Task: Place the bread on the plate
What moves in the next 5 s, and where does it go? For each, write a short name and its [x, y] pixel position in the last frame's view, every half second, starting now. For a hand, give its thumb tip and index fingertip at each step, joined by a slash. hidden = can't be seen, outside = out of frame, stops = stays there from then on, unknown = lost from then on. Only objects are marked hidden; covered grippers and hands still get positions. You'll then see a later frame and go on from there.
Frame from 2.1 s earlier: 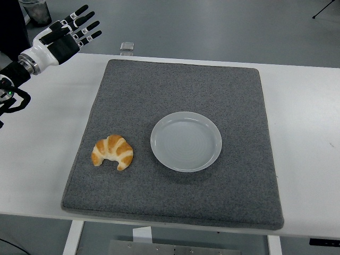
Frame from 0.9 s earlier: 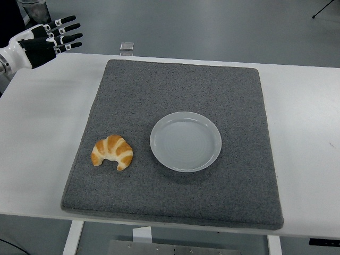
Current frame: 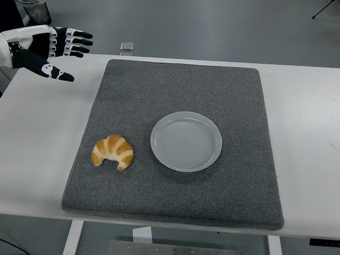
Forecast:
croissant: [113, 151] [113, 151] [113, 151] [113, 151] [114, 152] [114, 150] [114, 146] [111, 111] [116, 68] [139, 62] [170, 83]
black and white robot hand: [74, 80]/[92, 36] [80, 121]/[108, 76] [99, 149]/[123, 106] [107, 159]/[132, 119] [113, 163]/[137, 125] [114, 163]/[137, 131] [116, 156]/[131, 141] [114, 121]/[129, 106] [119, 79]/[135, 62] [141, 73]/[160, 57] [171, 94]/[191, 80]

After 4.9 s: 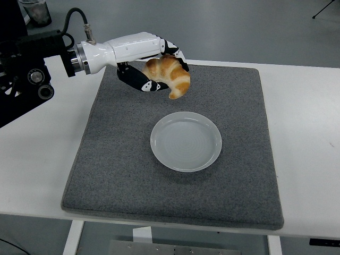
croissant: [167, 74] [182, 114] [181, 130] [183, 139] stops
black and white robot hand: [168, 87]/[189, 71] [182, 123]/[201, 112] [182, 137]/[200, 128] [184, 146]/[201, 136] [181, 150]/[208, 127] [175, 150]/[207, 115] [170, 134]/[196, 92] [154, 102]/[168, 56] [128, 63]/[130, 23] [98, 31]/[96, 7] [88, 26]/[88, 13]

